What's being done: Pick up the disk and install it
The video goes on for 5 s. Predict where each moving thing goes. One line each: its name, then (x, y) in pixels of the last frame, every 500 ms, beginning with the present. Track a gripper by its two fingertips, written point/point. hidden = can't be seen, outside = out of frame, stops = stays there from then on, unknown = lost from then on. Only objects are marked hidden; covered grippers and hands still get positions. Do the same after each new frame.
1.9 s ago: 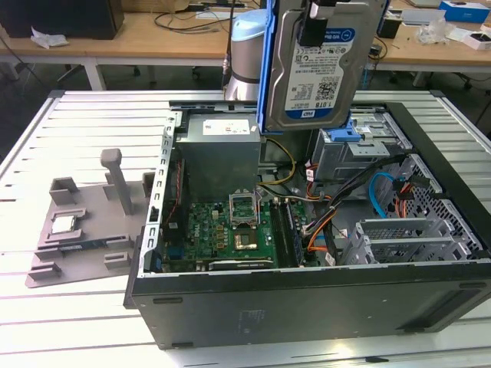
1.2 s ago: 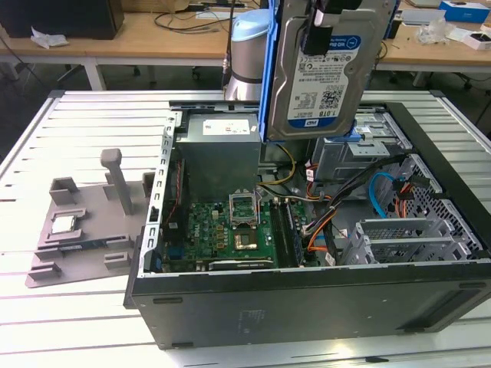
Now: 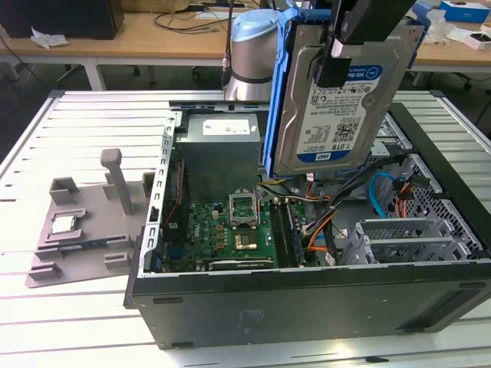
hard drive in blue caddy: (341, 96) (343, 98) (352, 103) (365, 110) (373, 115) (378, 118) (384, 122) (391, 126) (396, 130) (400, 133) (403, 136)
black robot gripper: (330, 84)/(328, 72) (332, 87)/(329, 76) (341, 93)/(338, 82) (355, 100)/(351, 89) (364, 104)/(360, 93) (370, 108)/(366, 97) (377, 112)/(372, 100) (384, 116)/(380, 104) (391, 119)/(386, 107) (395, 123)/(391, 111) (399, 127)/(394, 115)

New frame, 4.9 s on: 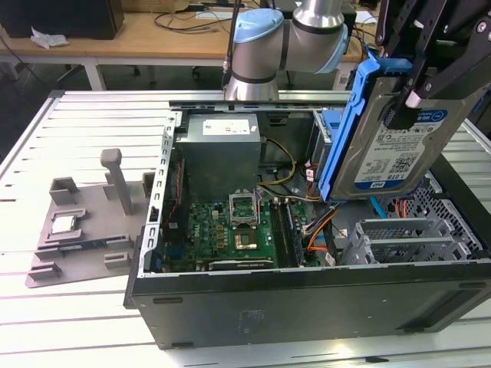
hard drive in blue caddy: (403, 136) (403, 140) (404, 143) (405, 147) (405, 151) (410, 154) (421, 156) (433, 158) (438, 162) (442, 167) (446, 171)
black robot gripper: (399, 126)/(394, 114) (399, 131)/(395, 119) (400, 136)/(396, 123) (402, 140)/(397, 127) (402, 143)/(397, 131) (407, 147)/(402, 134) (419, 149)/(414, 137) (432, 151)/(426, 139) (439, 156)/(433, 144) (444, 161)/(438, 149) (450, 167)/(444, 154)

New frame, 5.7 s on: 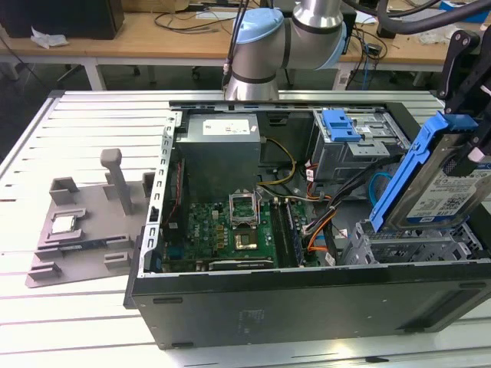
hard drive in blue caddy: (451, 177) (451, 177) (451, 177) (450, 178) (447, 182) (443, 185) (439, 187) (435, 189) (433, 190) (433, 190) (430, 194)
black robot gripper: (457, 174)/(451, 161) (457, 174)/(451, 161) (457, 174)/(451, 161) (456, 175)/(450, 162) (452, 179)/(446, 166) (447, 182)/(441, 169) (441, 183)/(436, 170) (436, 185)/(430, 172) (434, 186)/(428, 173) (433, 186)/(427, 173) (429, 190)/(424, 177)

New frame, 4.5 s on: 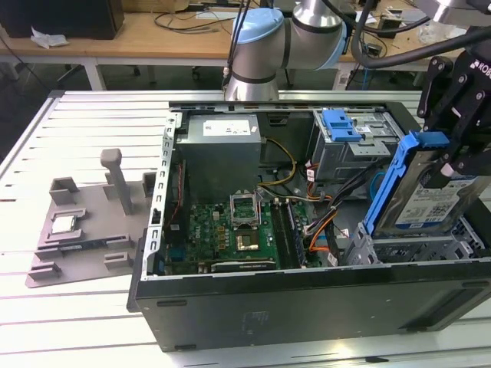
hard drive in blue caddy: (433, 190) (430, 194) (428, 197) (426, 200) (422, 206) (406, 230) (397, 244) stops
black robot gripper: (433, 186)/(427, 173) (429, 190)/(424, 177) (427, 193)/(421, 180) (425, 195)/(420, 182) (424, 198)/(417, 182) (425, 200)/(412, 175) (425, 200)/(410, 172) (424, 195)/(414, 176) (423, 191)/(418, 180) (423, 188)/(420, 183) (425, 190)/(422, 185)

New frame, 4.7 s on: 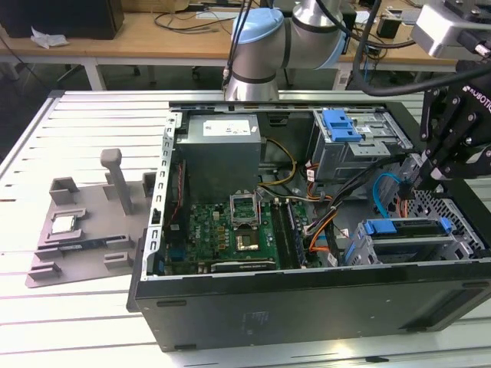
black robot gripper: (424, 189)/(421, 183) (426, 191)/(423, 185) (427, 192)/(423, 186) (427, 192)/(423, 186) (428, 188)/(422, 178) (429, 185)/(421, 170) (430, 180)/(419, 163) (428, 174)/(416, 158) (425, 177)/(415, 160) (425, 182)/(415, 166) (425, 189)/(414, 174)

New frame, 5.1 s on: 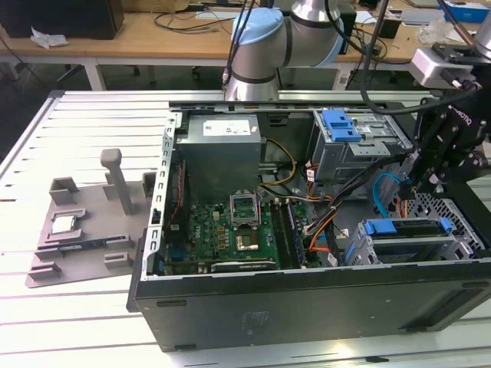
black power connector with coloured wires: (420, 182) (419, 184) (416, 185) (411, 188) (416, 197) (421, 208) (425, 217) (426, 220) stops
black robot gripper: (423, 192)/(414, 176) (422, 189)/(416, 181) (419, 190)/(415, 184) (414, 192)/(410, 186) (419, 201)/(415, 194) (423, 211)/(420, 205) (427, 220)/(423, 214) (427, 222)/(423, 216) (426, 224)/(422, 218) (425, 225)/(420, 219) (436, 208)/(430, 202)

